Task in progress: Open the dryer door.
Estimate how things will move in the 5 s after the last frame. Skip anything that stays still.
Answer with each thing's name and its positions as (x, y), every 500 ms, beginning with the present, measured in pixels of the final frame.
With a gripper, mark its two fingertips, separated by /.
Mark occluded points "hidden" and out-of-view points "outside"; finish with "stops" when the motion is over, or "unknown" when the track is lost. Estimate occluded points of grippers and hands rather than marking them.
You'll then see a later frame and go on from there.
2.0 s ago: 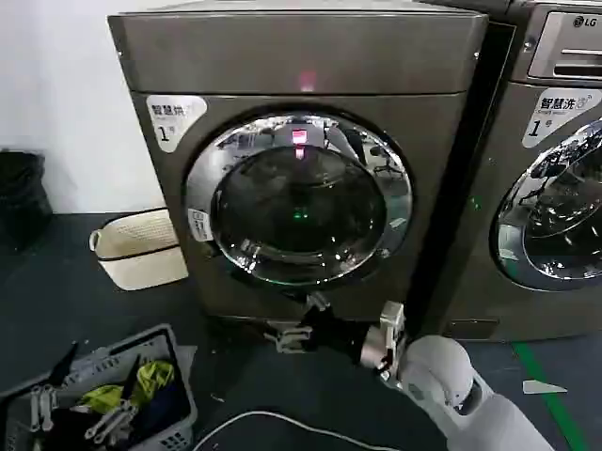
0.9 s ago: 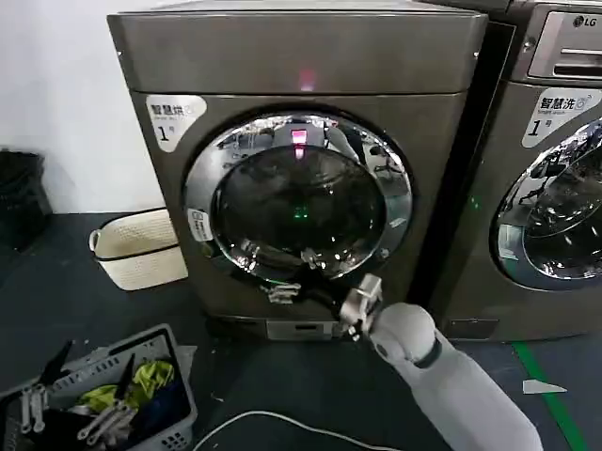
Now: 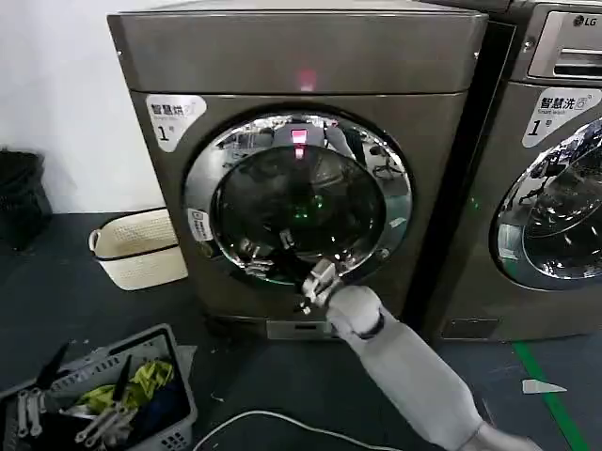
round chrome-rimmed dryer door: (298, 199) (302, 198) (305, 197) (300, 199) (295, 201) (294, 210) (292, 220) (292, 234) (296, 246) (304, 257) (317, 268)
left gripper: (69, 343)/(130, 355) (69, 345)/(132, 355) (71, 345)/(134, 357) (71, 344)/(133, 356) (71, 343)/(133, 355) (57, 340)/(119, 352) (43, 338)/(104, 348) (41, 327)/(103, 340) (55, 302)/(112, 319) (100, 266)/(148, 288) (166, 251)/(206, 279)
right gripper: (224, 257)/(266, 225) (209, 252)/(248, 223) (202, 244)/(237, 221) (193, 251)/(226, 223) (184, 258)/(215, 225) (192, 280)/(215, 243) (200, 302)/(214, 261) (230, 343)/(232, 288) (271, 380)/(261, 316) (335, 416)/(320, 342) (391, 448)/(372, 365)

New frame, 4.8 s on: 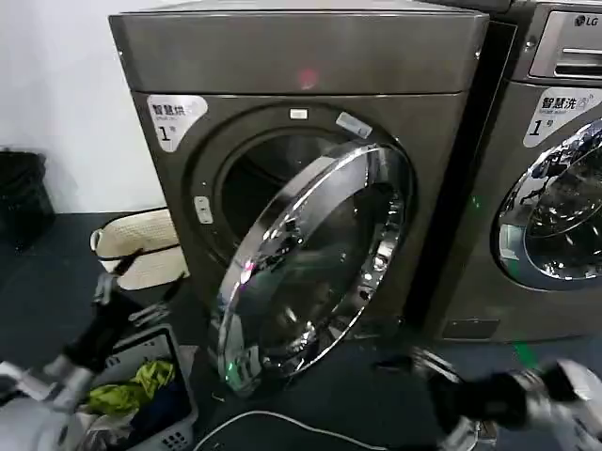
round chrome-rimmed dryer door: (309, 264) (328, 275) (346, 286) (365, 297) (450, 306) (510, 290) (528, 262) (530, 251) stops
left gripper: (143, 249)/(184, 272) (200, 254)/(240, 290) (258, 258)/(295, 307) (315, 263)/(350, 324) (380, 270)/(407, 324) (450, 269)/(477, 322) (489, 262)/(518, 312) (500, 251)/(528, 299) (496, 241)/(527, 290) (451, 255)/(481, 306) (372, 283)/(391, 339)

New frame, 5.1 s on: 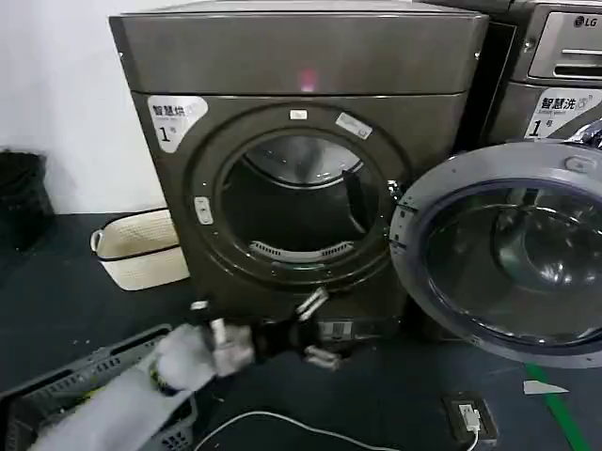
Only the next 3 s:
left gripper: (356, 289)/(372, 346) (272, 320)/(258, 367) (189, 350)/(144, 388) (140, 379)/(84, 413) (119, 403)/(62, 435) (113, 407)/(55, 439) (105, 406)/(49, 438)

